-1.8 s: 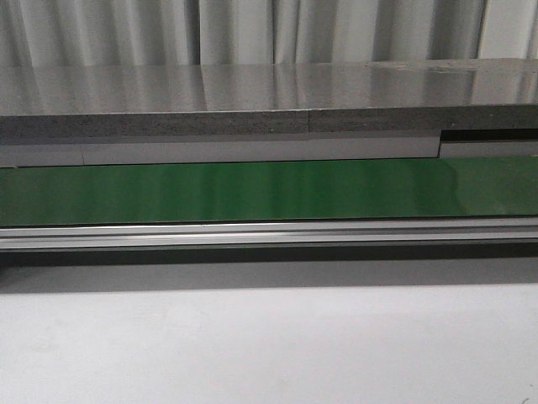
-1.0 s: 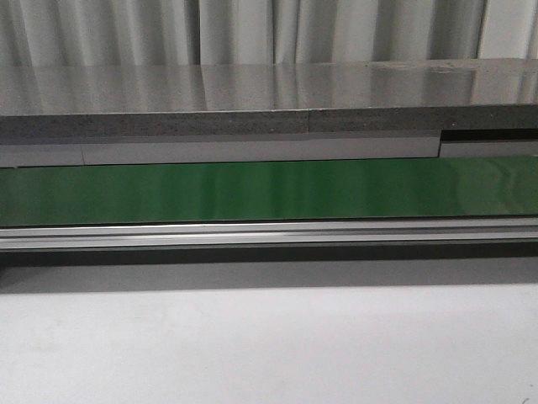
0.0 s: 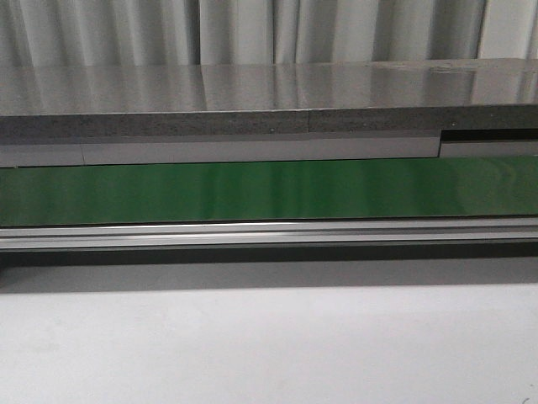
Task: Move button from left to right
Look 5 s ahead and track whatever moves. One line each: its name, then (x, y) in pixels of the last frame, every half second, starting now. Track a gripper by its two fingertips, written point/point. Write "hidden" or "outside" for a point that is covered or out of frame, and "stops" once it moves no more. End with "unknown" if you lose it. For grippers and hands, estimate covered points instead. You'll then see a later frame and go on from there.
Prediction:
black push button with yellow cap: hidden hidden hidden hidden hidden hidden (21, 180) (55, 179) (90, 178) (127, 178) (163, 177)
robot's left gripper: outside outside outside outside outside outside/(1, 122) outside outside outside stops

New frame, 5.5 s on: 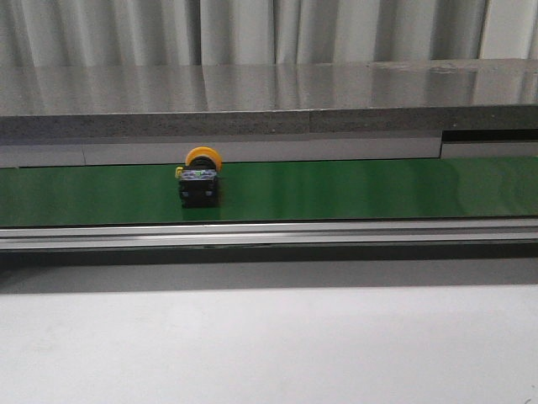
black push button with yellow cap: (200, 177) (234, 176) (271, 175) (308, 174) (345, 173) (383, 173) (423, 172) hidden hidden hidden hidden
robot's right gripper: outside outside outside outside outside (409, 111)/(467, 111) (386, 176)/(440, 173) (413, 197)/(445, 192) outside outside outside

